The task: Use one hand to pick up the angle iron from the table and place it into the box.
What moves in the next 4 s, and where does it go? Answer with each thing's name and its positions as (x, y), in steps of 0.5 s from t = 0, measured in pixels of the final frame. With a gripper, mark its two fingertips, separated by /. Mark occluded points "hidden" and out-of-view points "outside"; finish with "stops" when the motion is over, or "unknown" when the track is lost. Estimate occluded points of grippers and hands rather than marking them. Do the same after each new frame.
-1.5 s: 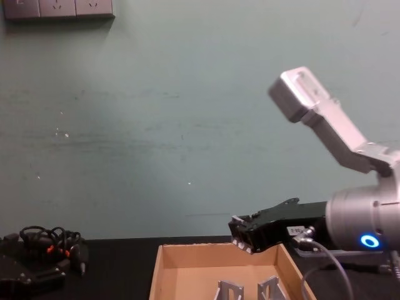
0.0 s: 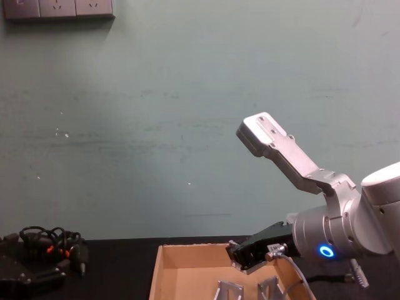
gray metal angle bracket: (247, 257) (240, 284) (240, 286) (241, 284) stops
robot's right gripper: (231, 252)/(235, 249) (227, 256)/(234, 252) (216, 265)/(238, 249) (212, 262)/(248, 237) (213, 231)/(251, 209) (259, 212)/(301, 193) (300, 238)/(343, 217) stops

